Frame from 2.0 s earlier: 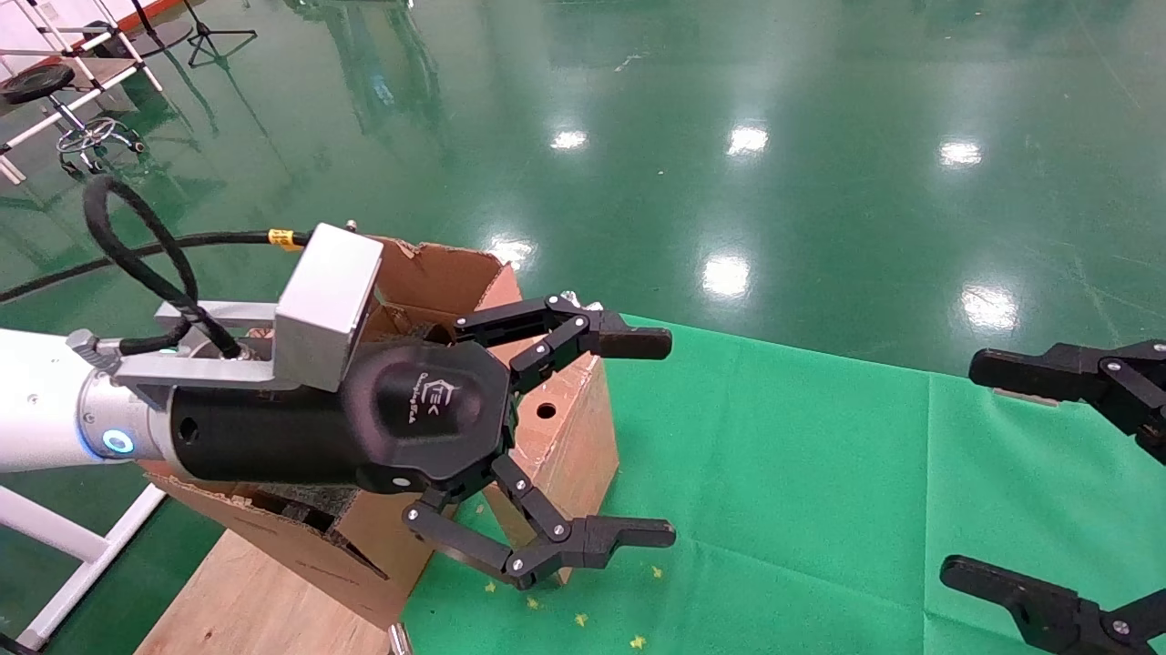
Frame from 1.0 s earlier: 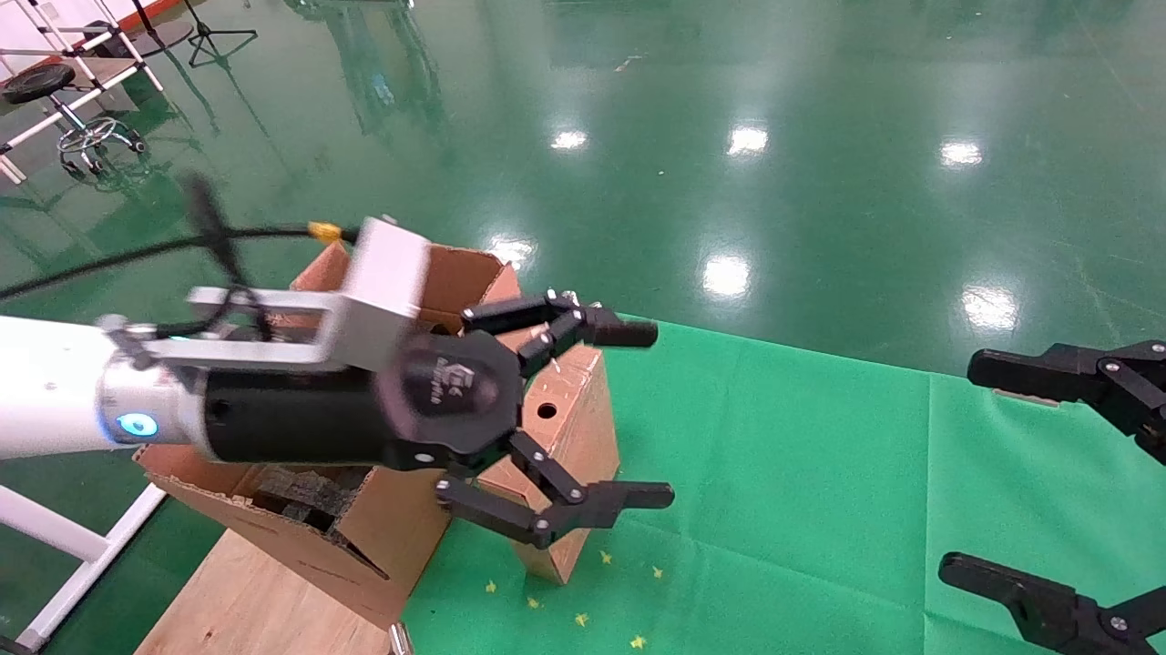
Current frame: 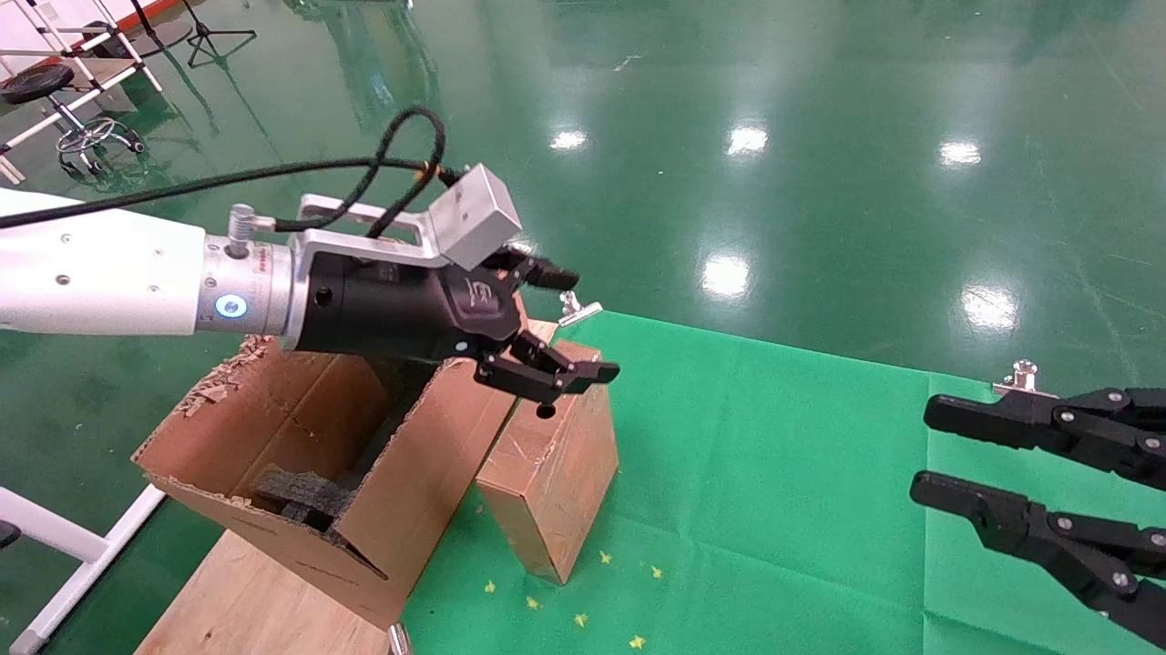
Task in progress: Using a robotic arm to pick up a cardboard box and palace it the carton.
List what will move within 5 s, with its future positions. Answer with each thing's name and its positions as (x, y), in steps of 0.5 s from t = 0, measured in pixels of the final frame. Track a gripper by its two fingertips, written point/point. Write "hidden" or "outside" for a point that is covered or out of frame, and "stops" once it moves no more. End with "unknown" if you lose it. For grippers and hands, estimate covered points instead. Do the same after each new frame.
small brown cardboard box: (548, 460) (548, 460) (547, 459) (545, 458) (543, 458) (540, 458) (506, 390) (426, 214) (286, 257) (283, 351) (296, 378)
robot's left gripper: (607, 370)/(579, 295) (592, 385)/(556, 324) (581, 416)/(543, 361) (572, 445)/(534, 391) (572, 446)/(534, 393) (572, 441)/(540, 397) (573, 387)/(557, 364) (440, 176)/(428, 163) (301, 218)/(288, 206) (293, 305)/(281, 295) (303, 323)/(292, 316)
robot's right gripper: (1105, 554)/(1115, 463) (1097, 516)/(1100, 492) (1097, 509)/(1098, 499) (1097, 509)/(1099, 499) (1097, 509)/(1099, 498) (1099, 530)/(1105, 480) (1117, 580)/(1130, 448) (1148, 624)/(1162, 429) (1157, 635)/outside stops

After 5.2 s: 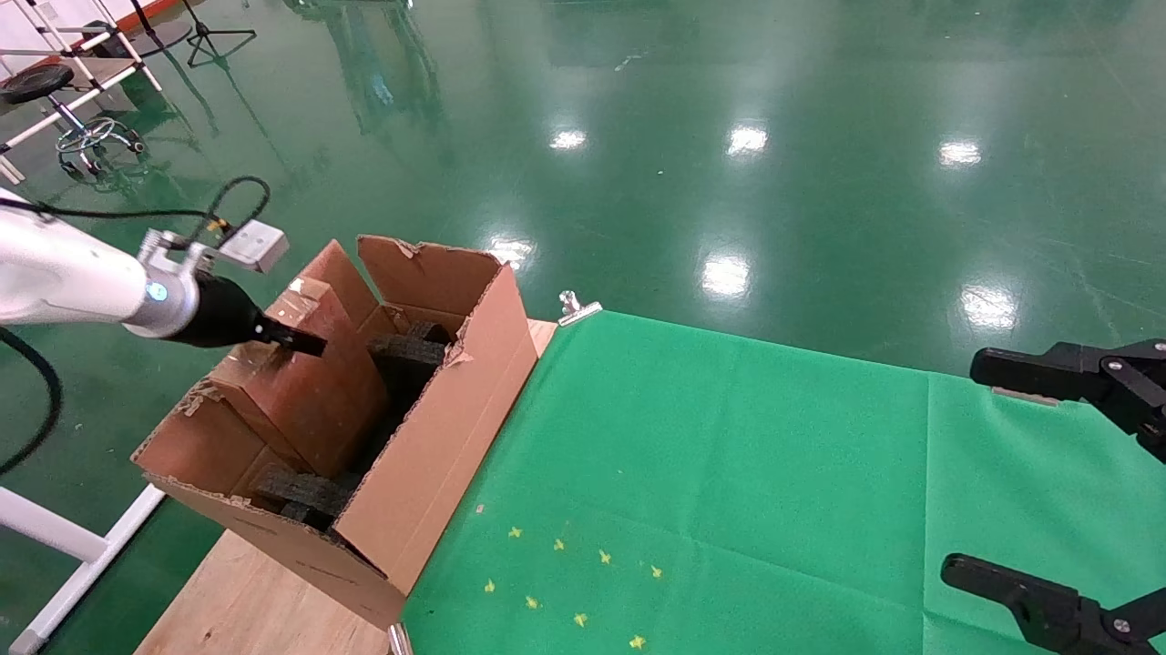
small brown cardboard box: (302, 382) (312, 402) (312, 402) (317, 397) (343, 422) (368, 451) (368, 451) (368, 451) (368, 451) (368, 451) hidden
robot's left gripper: (310, 335)/(299, 329) (316, 361)/(305, 355) (316, 357)/(305, 351) (324, 355)/(307, 346) (356, 334)/(323, 317) (372, 282)/(325, 258) (436, 281)/(391, 253) (521, 285)/(481, 248) (598, 319)/(567, 257) (657, 440)/(645, 317) (665, 556)/(671, 379)

